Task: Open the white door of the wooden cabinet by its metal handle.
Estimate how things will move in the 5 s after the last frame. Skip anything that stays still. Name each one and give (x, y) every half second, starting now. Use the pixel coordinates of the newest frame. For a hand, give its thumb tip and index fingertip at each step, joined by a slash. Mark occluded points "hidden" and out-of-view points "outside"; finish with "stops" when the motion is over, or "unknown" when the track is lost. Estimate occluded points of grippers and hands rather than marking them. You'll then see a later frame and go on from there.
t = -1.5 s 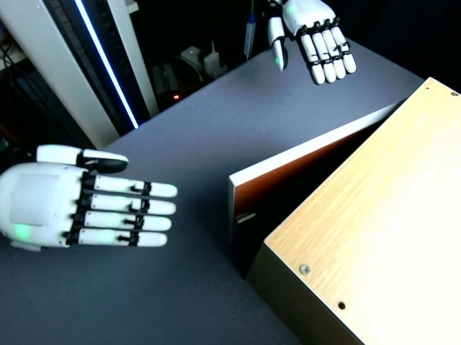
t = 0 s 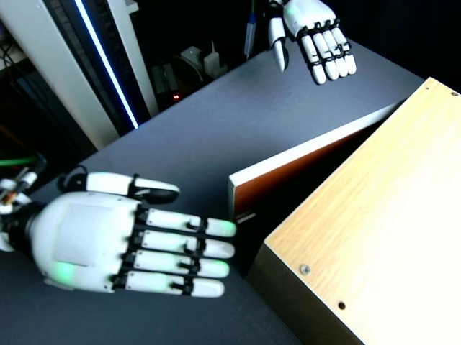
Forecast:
white cabinet door with brown inner face: (305, 180) (301, 171) (297, 160) (296, 152) (295, 142) (298, 130) (305, 119) (312, 112) (317, 107) (320, 105) (321, 105)
left robot hand: (179, 192)/(236, 229) (186, 175)/(245, 203) (190, 158)/(251, 178) (182, 137)/(243, 148) (179, 126)/(238, 132) (184, 110)/(241, 110) (196, 90)/(251, 85) (211, 75)/(261, 67) (222, 63)/(269, 52) (226, 56)/(270, 45) (211, 95)/(267, 93)
right robot hand: (282, 70)/(321, 83) (280, 72)/(318, 86) (280, 73)/(318, 88) (286, 69)/(326, 80) (284, 69)/(323, 81) (284, 69)/(325, 81) (279, 70)/(323, 81) (276, 71)/(323, 77) (278, 71)/(328, 73) (279, 71)/(327, 76) (280, 70)/(330, 73)

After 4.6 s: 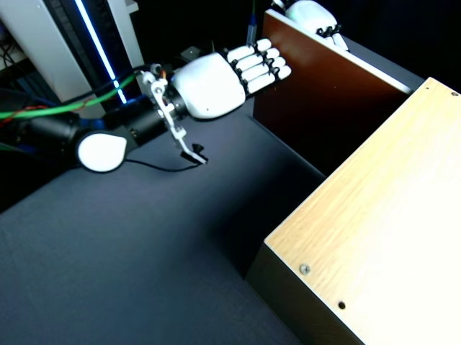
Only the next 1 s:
left robot hand: (227, 55)/(271, 44) (207, 106)/(267, 105) (155, 134)/(205, 154)
right robot hand: (279, 70)/(326, 76) (280, 70)/(331, 73) (300, 47)/(346, 54)

